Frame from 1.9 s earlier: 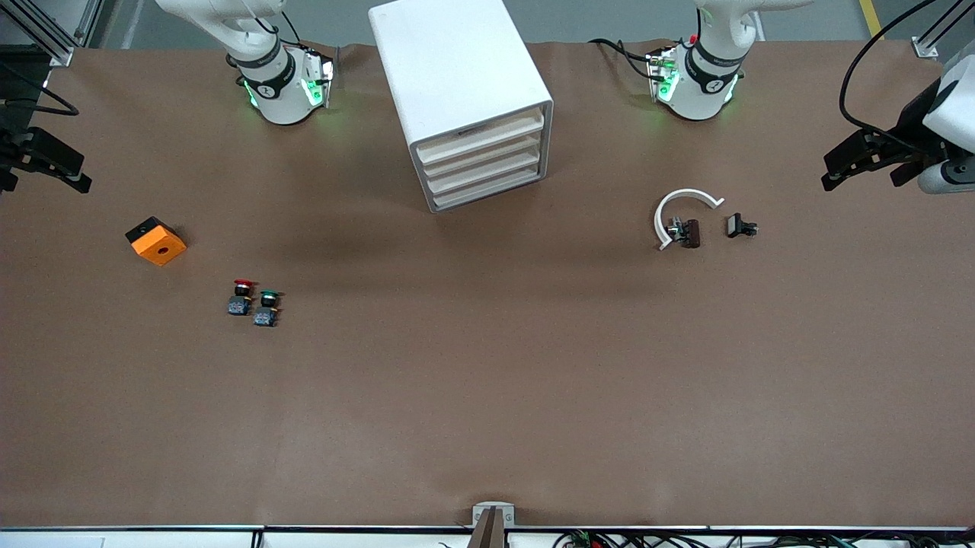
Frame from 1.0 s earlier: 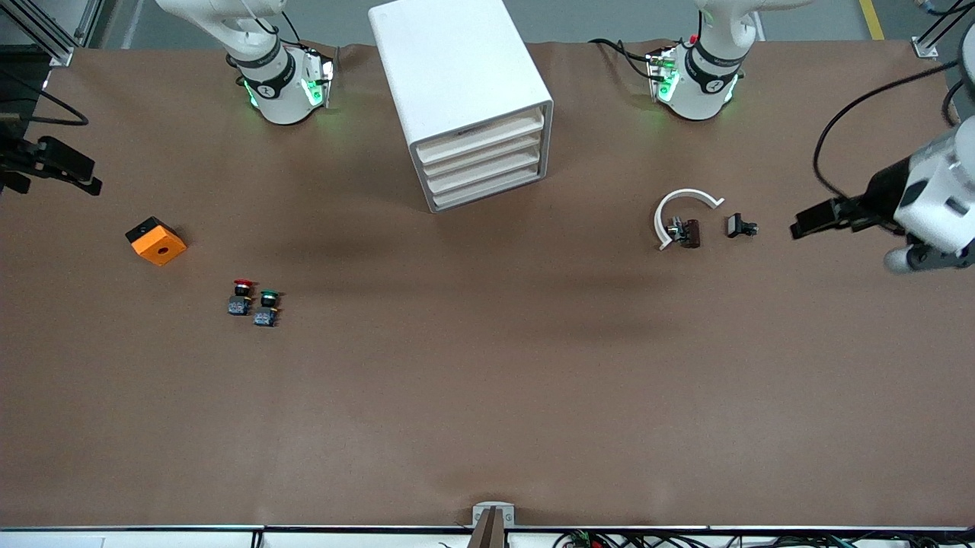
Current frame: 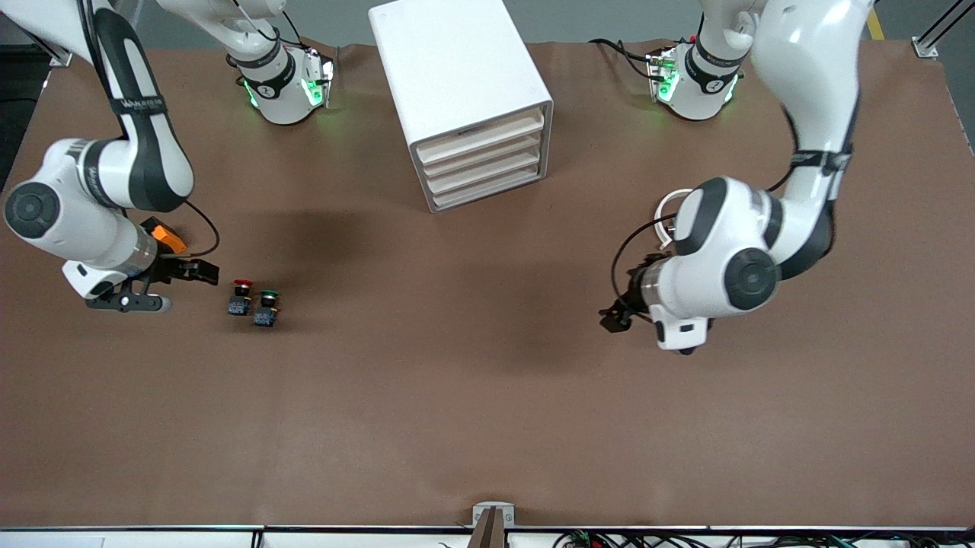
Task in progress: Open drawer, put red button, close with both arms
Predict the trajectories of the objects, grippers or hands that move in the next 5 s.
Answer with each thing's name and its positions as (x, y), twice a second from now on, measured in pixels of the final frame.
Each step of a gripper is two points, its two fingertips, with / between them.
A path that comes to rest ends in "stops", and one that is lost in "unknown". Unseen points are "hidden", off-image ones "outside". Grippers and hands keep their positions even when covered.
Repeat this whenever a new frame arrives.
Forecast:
red push button: (241, 298) (241, 298) (239, 298) (235, 299) (213, 296) (220, 288) (250, 283) (258, 282) (257, 282) (265, 280) (317, 267)
white cabinet drawer: (469, 123) (469, 123) (469, 123) (469, 123) (469, 123) (469, 123) (469, 123) (469, 123) (469, 123) (478, 143) (484, 158)
robot's left gripper: (602, 314)/(626, 277) (536, 312)/(537, 269) (504, 265)/(495, 227) (502, 228)/(495, 191) (479, 206)/(473, 170) (477, 188)/(473, 155) (478, 178)/(475, 152) (474, 168)/(472, 151) (472, 159)/(471, 155) (481, 177)/(480, 173) (488, 202)/(487, 197)
robot's right gripper: (170, 278)/(213, 280) (199, 302)/(238, 303) (217, 300)/(252, 301) (229, 304)/(246, 303) (207, 301)/(226, 300) (202, 294)/(224, 294) (247, 286)/(270, 290) (248, 286)/(271, 290) (248, 286)/(271, 290) (255, 285)/(277, 289) (304, 270)/(325, 279)

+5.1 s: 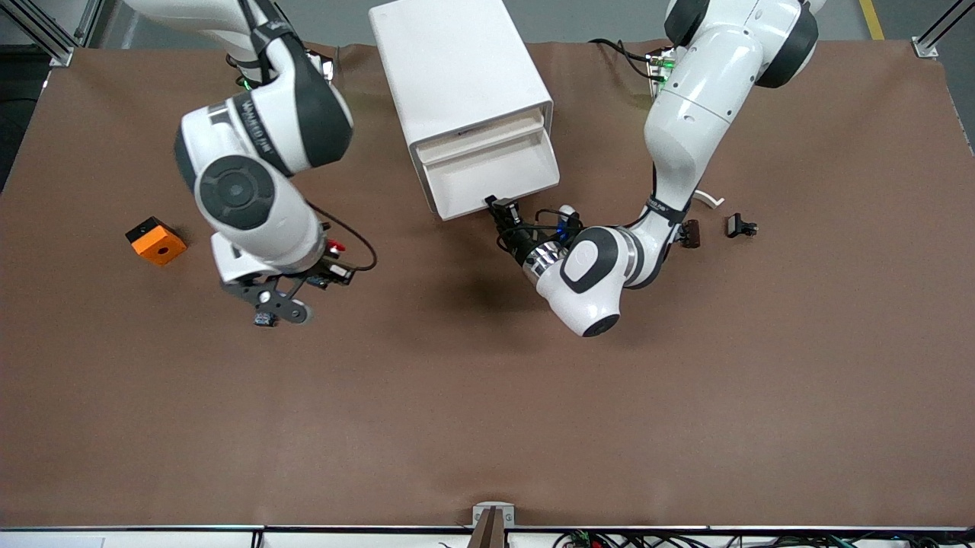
red push button: (324, 265) (391, 241) (457, 217) (497, 206) stops
white cabinet drawer: (484, 160) (488, 168) (491, 176) stops
robot's left gripper: (488, 203)/(487, 198) (498, 223)/(497, 216) (512, 259)/(509, 227) (592, 309)/(594, 261) (695, 323)/(713, 275) (753, 280)/(795, 243) (810, 235)/(866, 213) (844, 207)/(902, 193) (821, 191)/(882, 180) (670, 250)/(726, 248) (555, 281)/(601, 285)
robot's right gripper: (313, 267)/(333, 276) (402, 231)/(418, 245) (457, 218)/(469, 235) (486, 204)/(496, 220) (495, 206)/(502, 222) (489, 202)/(496, 218) (488, 191)/(498, 216) (476, 166)/(491, 206) (427, 179)/(438, 228) (307, 177)/(343, 218) (169, 192)/(222, 208)

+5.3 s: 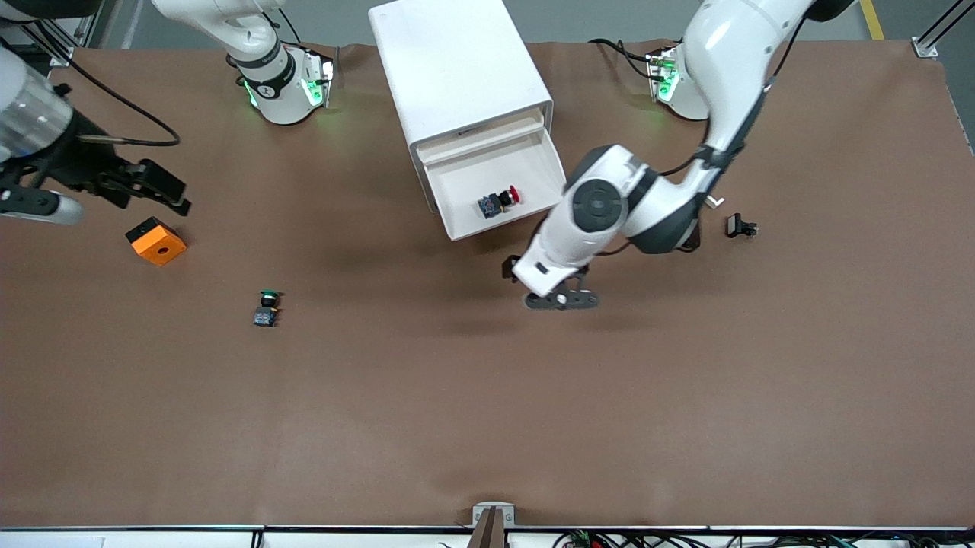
red push button: (498, 201) (498, 201) (493, 190) (486, 172) (482, 161) (479, 154) stops
white cabinet drawer: (492, 180) (492, 180) (487, 168) (479, 148) (475, 136) (472, 128) stops
robot's left gripper: (515, 279)/(558, 278) (496, 259)/(538, 256) (488, 224)/(528, 219) (475, 197)/(515, 191) (469, 183)/(507, 176) (471, 182)/(508, 174) (468, 179)/(506, 172) (467, 182)/(505, 174) (466, 177)/(505, 169) (464, 172)/(502, 164) (479, 219)/(517, 205)
robot's right gripper: (132, 203)/(187, 210) (56, 199)/(114, 200) (42, 183)/(105, 185) (38, 169)/(102, 171) stops

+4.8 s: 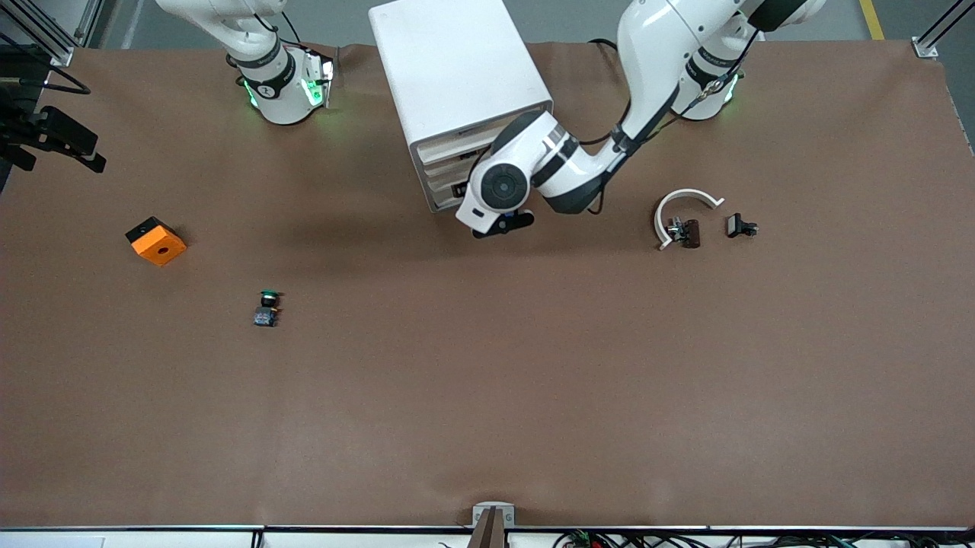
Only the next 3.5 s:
robot's left gripper: (465, 185)/(503, 175) (519, 264)/(557, 246) (649, 333)/(690, 308) (760, 307)/(817, 285) (880, 239)/(945, 226) (853, 173)/(918, 166) (841, 165)/(905, 160) (830, 169)/(895, 165)

